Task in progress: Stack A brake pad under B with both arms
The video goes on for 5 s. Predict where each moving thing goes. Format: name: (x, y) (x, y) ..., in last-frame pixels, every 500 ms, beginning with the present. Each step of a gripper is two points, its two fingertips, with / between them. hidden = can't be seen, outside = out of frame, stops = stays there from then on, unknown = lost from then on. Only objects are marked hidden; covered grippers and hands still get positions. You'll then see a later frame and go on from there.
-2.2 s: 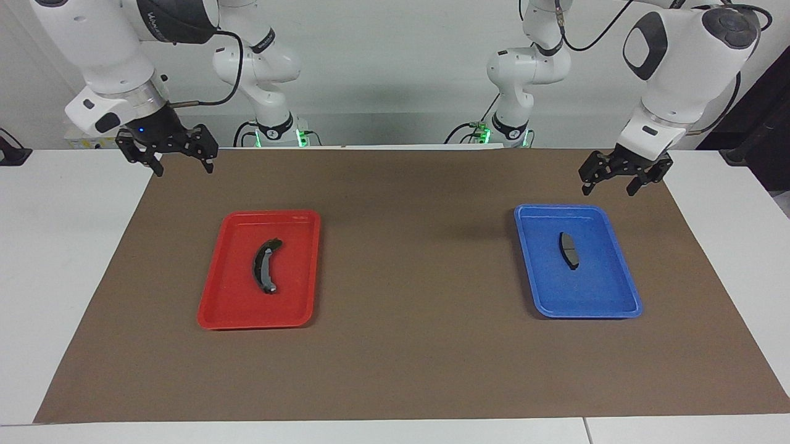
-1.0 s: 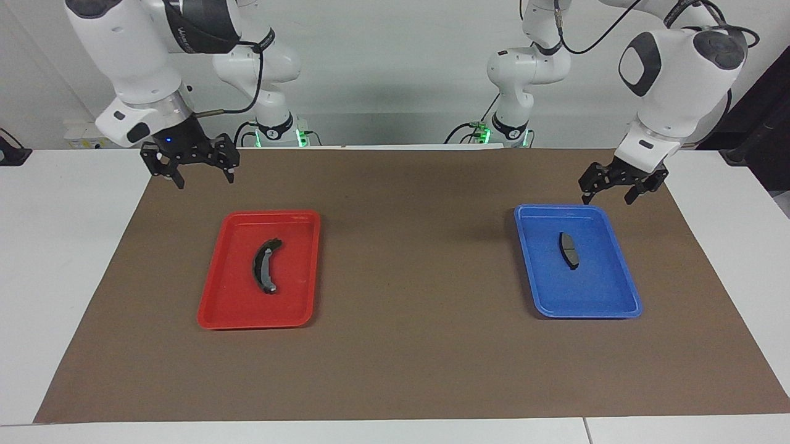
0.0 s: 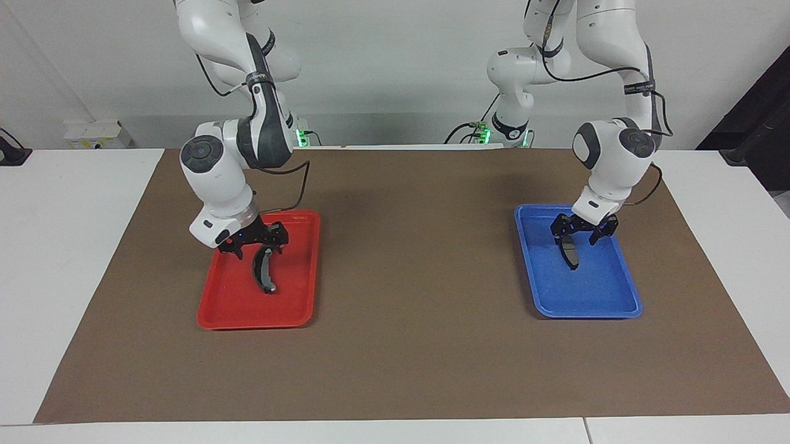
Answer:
small dark brake pad: (569, 250) (569, 250) (569, 250) (572, 250) (569, 247) (486, 236) (419, 235) (396, 248) (385, 248) stops
long curved brake pad: (264, 266) (264, 266) (264, 266) (264, 266) (264, 266) (264, 266) (262, 265) (258, 262) (245, 251) (232, 233) (229, 220)
robot's left gripper: (559, 243)/(591, 243) (555, 248)/(585, 248) (561, 251)/(576, 251) (567, 252)/(580, 251) (569, 244)/(583, 243) (475, 230)/(489, 228) (410, 236)/(424, 234) (387, 248)/(400, 247) (377, 250)/(390, 249) (377, 253)/(389, 252) (376, 256)/(399, 255)
robot's right gripper: (243, 257)/(279, 252) (247, 261)/(281, 258) (251, 263)/(278, 261) (250, 262)/(275, 260) (250, 262)/(272, 260) (251, 262)/(269, 261) (252, 262)/(267, 261) (247, 259)/(263, 258) (231, 243)/(248, 242) (221, 222)/(239, 221) (217, 210)/(236, 208)

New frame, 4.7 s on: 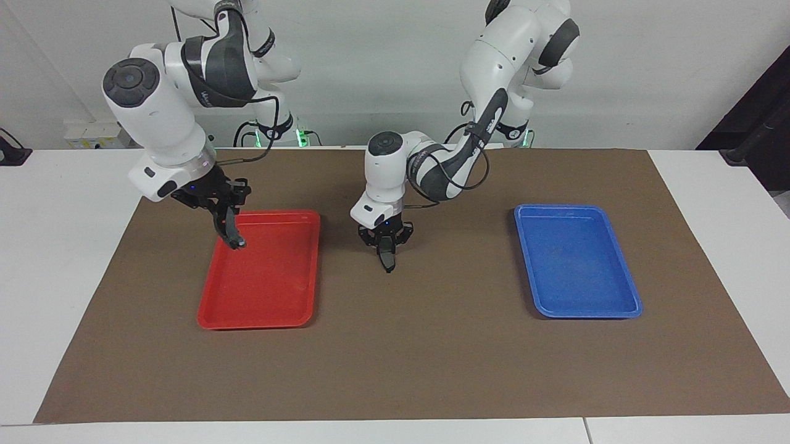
long curved brake pad: (228, 222) (230, 218) (260, 216) (307, 218) (360, 233) (378, 245) (386, 252) stops
robot's left gripper: (377, 254)/(392, 253) (383, 261)/(411, 257) (418, 244)/(455, 239) (509, 207)/(551, 202) (593, 173)/(637, 170) (591, 181)/(633, 179) stops
robot's right gripper: (217, 211)/(236, 210) (218, 210)/(237, 208) (232, 209)/(251, 207) (296, 211)/(313, 209) (349, 229)/(365, 228) (365, 245)/(380, 244) (372, 251)/(386, 249) (374, 250)/(388, 248) (373, 249)/(387, 248) (371, 248)/(385, 247) (366, 248)/(393, 245)

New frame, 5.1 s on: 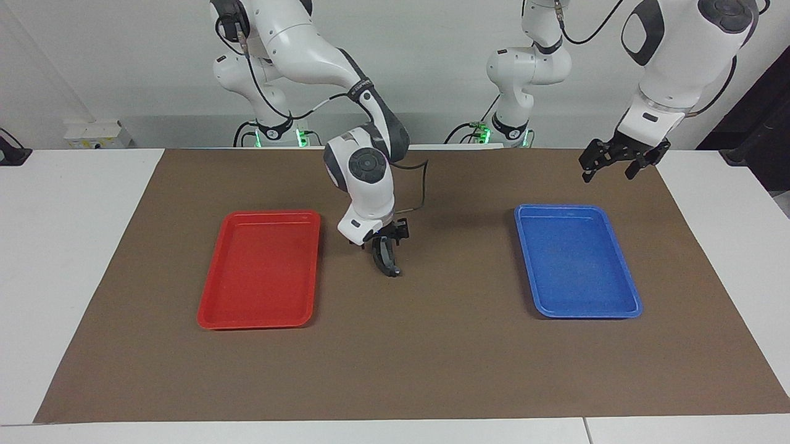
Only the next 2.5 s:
robot's right gripper: (365, 247)/(395, 244) (320, 231)/(357, 231) (231, 193)/(271, 195) (191, 170)/(234, 172) (173, 165)/(217, 166) (167, 159)/(211, 160)

